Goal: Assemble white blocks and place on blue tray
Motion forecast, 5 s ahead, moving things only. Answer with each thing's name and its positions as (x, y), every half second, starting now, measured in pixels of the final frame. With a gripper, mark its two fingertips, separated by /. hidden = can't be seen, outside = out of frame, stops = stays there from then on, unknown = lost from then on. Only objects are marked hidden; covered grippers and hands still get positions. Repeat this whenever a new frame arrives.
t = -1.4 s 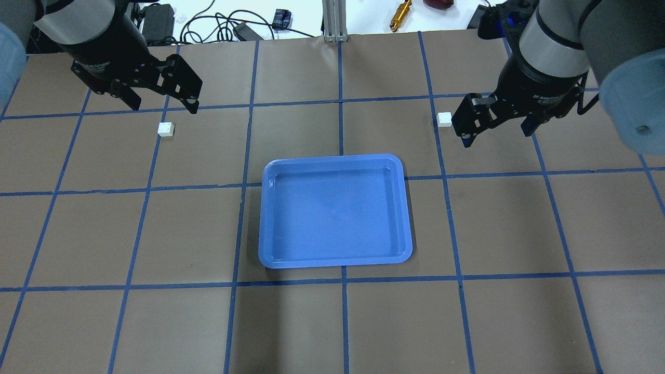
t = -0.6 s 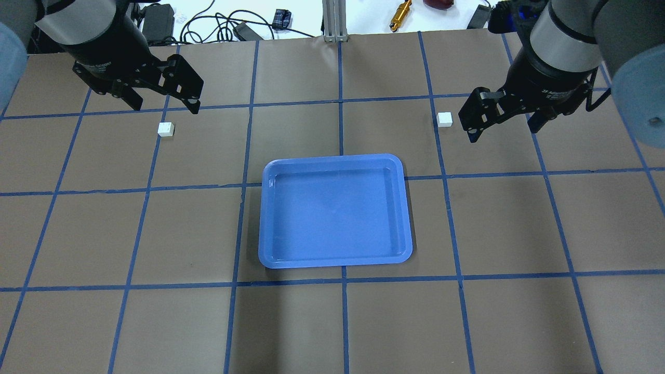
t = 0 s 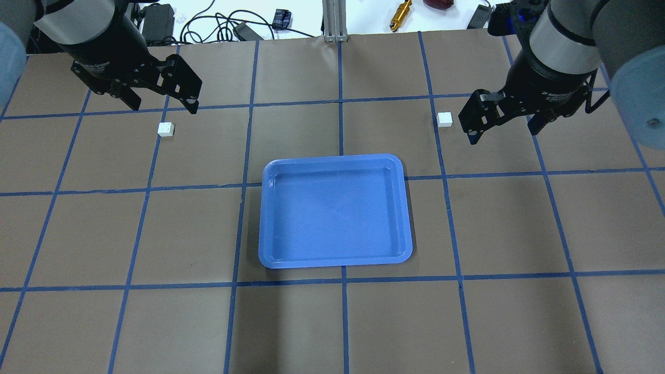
small white block: (165, 130) (165, 130) (165, 130) (165, 130) (165, 130) (165, 130) (165, 130) (165, 130) (165, 126) (181, 123) (221, 138)
robot's left gripper: (142, 107)/(194, 109) (141, 111)/(193, 113) (125, 109)/(172, 108) (142, 108)/(181, 107) (140, 111)/(175, 109) (148, 117)/(180, 115) (152, 131)/(184, 129) (158, 135)/(181, 133) (163, 131)/(175, 130) (172, 125)/(184, 124) (217, 135)/(230, 135)
robot's right gripper: (473, 139)/(528, 131) (473, 140)/(528, 132) (473, 140)/(528, 132) (478, 135)/(530, 128) (491, 120)/(535, 109) (484, 107)/(523, 93) (482, 105)/(516, 90) (484, 103)/(514, 87) (479, 100)/(504, 84) (479, 106)/(500, 87) (479, 115)/(493, 91)

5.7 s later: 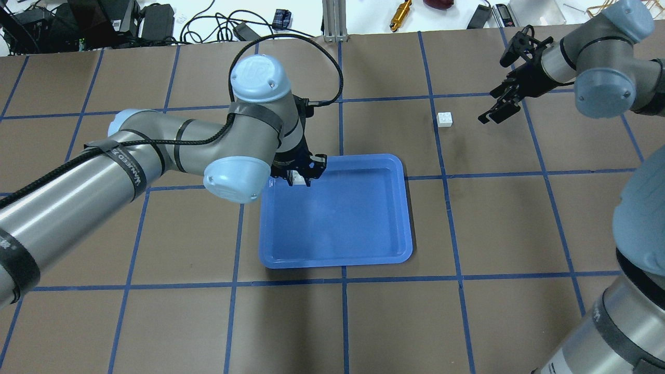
small white block: (297, 178) (320, 202) (320, 209) stops
robot's left gripper: (293, 182)/(307, 182) (315, 207)/(329, 207) (316, 212)/(330, 212) (315, 213)/(329, 213) (312, 217)/(331, 217) (300, 210)/(337, 208) (292, 200)/(326, 194) (299, 200)/(315, 196) (298, 204)/(298, 204) (301, 207)/(301, 207) (304, 209)/(304, 209)
robot's right gripper: (481, 119)/(492, 96) (475, 125)/(481, 99) (468, 128)/(470, 101) (466, 130)/(466, 102) (458, 127)/(458, 99) (454, 129)/(453, 103) (446, 130)/(445, 106) (444, 130)/(443, 110) (445, 131)/(444, 113) (446, 129)/(446, 118) (446, 122)/(445, 112)

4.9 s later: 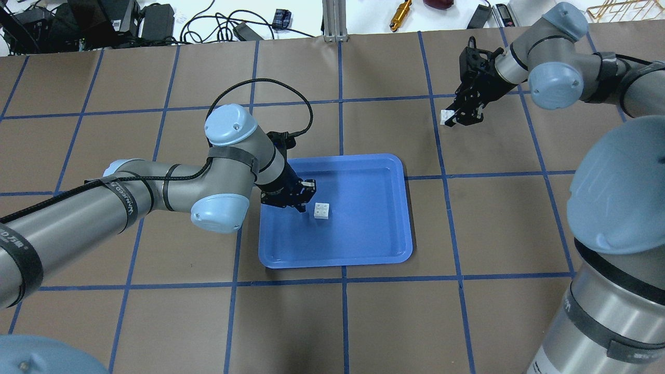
small white block: (448, 117) (429, 119) (398, 145) (379, 169) (364, 185) (351, 196) (346, 200) (342, 203) (339, 207) stops
robot's left gripper: (303, 209)/(303, 209) (309, 212)/(309, 212) (313, 215)/(313, 215) stops
robot's right gripper: (447, 125)/(447, 114) (429, 125)/(429, 114) (398, 154)/(397, 142) (374, 181)/(374, 168) (358, 201)/(358, 188) (349, 206)/(350, 193) (344, 209)/(345, 196) (341, 213)/(341, 200) (340, 215)/(340, 202) stops

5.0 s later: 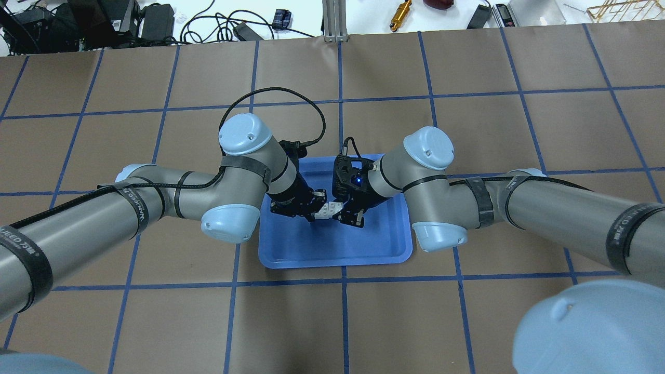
robot's left gripper: (313, 218)/(313, 218) (313, 218)/(313, 218) (313, 218)/(313, 218) (313, 217)/(313, 217) (313, 216)/(313, 216) (313, 216)/(313, 216) (303, 199)/(304, 199) (272, 176)/(275, 176) (234, 162)/(244, 161) (186, 161)/(234, 156) (164, 137)/(215, 136)
robot's right gripper: (336, 218)/(337, 204) (336, 222)/(338, 204) (336, 221)/(339, 198) (341, 215)/(345, 182) (372, 177)/(384, 145) (392, 126)/(422, 111) (421, 119)/(464, 120) (483, 156)/(541, 154) (489, 165)/(548, 164) (470, 140)/(526, 142) (471, 138)/(527, 139)

